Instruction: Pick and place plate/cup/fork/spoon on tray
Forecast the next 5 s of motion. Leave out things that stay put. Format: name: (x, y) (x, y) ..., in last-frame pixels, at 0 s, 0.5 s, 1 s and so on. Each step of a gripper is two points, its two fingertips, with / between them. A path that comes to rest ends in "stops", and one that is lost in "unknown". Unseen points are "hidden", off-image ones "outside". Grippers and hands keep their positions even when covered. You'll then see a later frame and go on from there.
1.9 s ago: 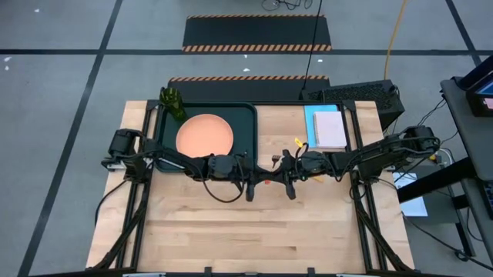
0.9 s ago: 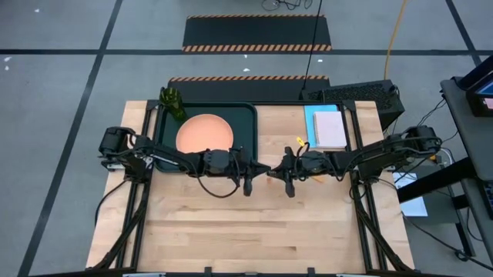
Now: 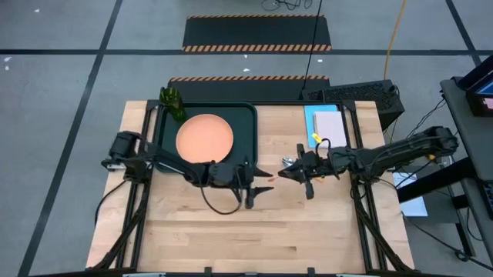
orange-handled fork: (278, 176) (277, 175) (270, 170) (262, 163) (253, 155) (253, 151) (253, 146) (253, 142) (239, 142) stops
robot's left gripper: (273, 176)/(273, 187) (279, 178)/(279, 181) (276, 175)/(276, 175) (258, 162)/(258, 162) (256, 163)/(256, 163) (256, 159)/(256, 160) (254, 152)/(256, 158) (238, 143)/(242, 152) (225, 142)/(228, 154) (225, 147)/(227, 160) (225, 146)/(227, 159)
robot's right gripper: (279, 173)/(279, 173) (279, 175)/(279, 175) (278, 170)/(278, 165) (272, 165)/(273, 157) (252, 155)/(254, 149) (253, 149)/(253, 148) (253, 143)/(253, 143) (253, 139)/(253, 139) (236, 138)/(236, 138) stops

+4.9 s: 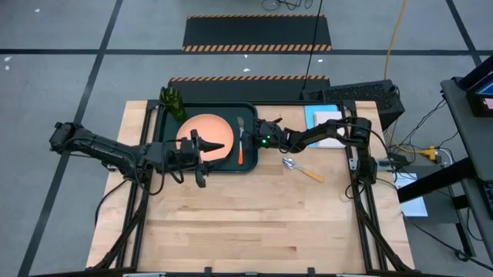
yellow-handled spoon: (303, 170) (303, 170) (303, 170) (303, 170) (303, 170) (303, 170) (303, 170) (303, 170) (291, 173) (288, 174) (287, 174)
robot's right gripper: (239, 139)/(239, 139) (237, 138)/(238, 138) (239, 138)/(241, 138) (239, 136)/(242, 135) (271, 158)/(273, 154) (292, 170)/(293, 167) (294, 168)/(297, 161) (296, 168)/(299, 163) (286, 164)/(286, 164) (282, 168)/(283, 166) (281, 175)/(284, 168)

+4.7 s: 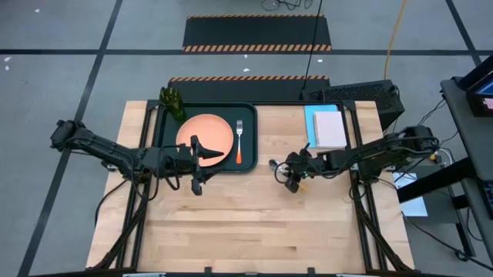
yellow-handled spoon: (288, 175) (285, 174) (283, 174) (281, 173) (277, 171) (268, 159) (262, 150) stops
robot's left gripper: (224, 154)/(226, 167) (224, 154)/(226, 167) (224, 154)/(226, 168) (225, 154)/(226, 168) (225, 154)/(226, 168) (225, 152)/(227, 166) (226, 149)/(229, 162) (244, 153)/(246, 165) (257, 153)/(257, 168) (273, 158)/(273, 171) (273, 162)/(273, 163)
robot's right gripper: (282, 173)/(284, 169) (280, 173)/(283, 167) (283, 173)/(283, 172) (277, 169)/(277, 169) (276, 169)/(276, 169) (266, 159)/(266, 159) (262, 147)/(262, 147) stops

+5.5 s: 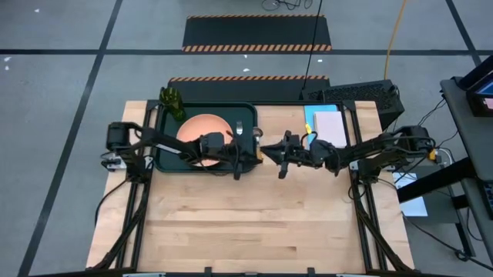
yellow-handled spoon: (258, 144) (255, 148) (256, 148) (255, 147) (255, 147) (253, 142) (245, 138) (247, 140) (249, 141) (250, 140) (246, 148)
robot's left gripper: (262, 160)/(262, 161) (254, 163)/(254, 164) (257, 163)/(257, 164) (257, 163)/(257, 164) (255, 156)/(257, 166) (238, 149)/(242, 160) (232, 149)/(235, 161) stops
robot's right gripper: (261, 149)/(261, 148) (257, 152)/(258, 146) (255, 153)/(257, 148) (255, 150)/(255, 149) (255, 145)/(255, 145) (254, 140)/(254, 140) (244, 136)/(244, 136) (247, 138)/(248, 138) stops

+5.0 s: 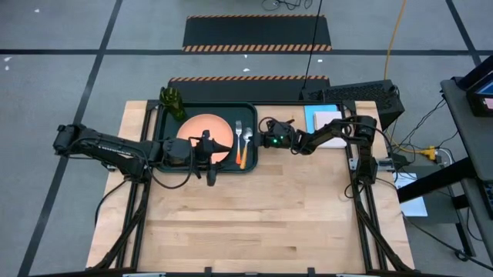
robot's left gripper: (234, 150)/(236, 162) (232, 152)/(234, 164) (226, 147)/(230, 159) (222, 135)/(228, 145) (219, 133)/(225, 143) (219, 131)/(225, 141) stops
robot's right gripper: (250, 140)/(251, 140) (254, 139)/(255, 138) (260, 140)/(262, 139) (249, 142)/(251, 138) (243, 145)/(245, 141) (243, 140)/(243, 140) (243, 143)/(243, 143) (244, 144)/(244, 144) (243, 148)/(243, 148) (247, 142)/(247, 142) (248, 139)/(248, 139)

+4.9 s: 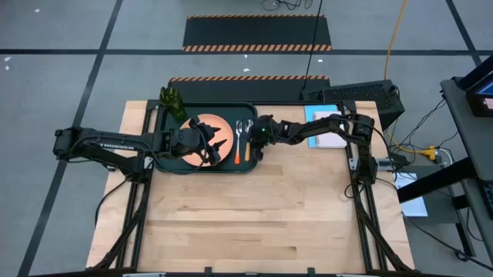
robot's left gripper: (221, 129)/(227, 140) (221, 129)/(227, 140) (221, 129)/(227, 140) (221, 129)/(227, 140) (223, 126)/(229, 137) (233, 150)/(233, 151) (227, 152)/(228, 153) (214, 150)/(215, 152) (207, 149)/(207, 150) stops
robot's right gripper: (247, 140)/(247, 140) (248, 140)/(248, 140) (248, 143)/(248, 143) (248, 142)/(248, 142) (258, 152)/(258, 152) (281, 151)/(281, 151) (294, 154)/(294, 154) (296, 151)/(296, 151) (298, 152)/(298, 152) (298, 163)/(298, 163) (302, 164)/(302, 164)

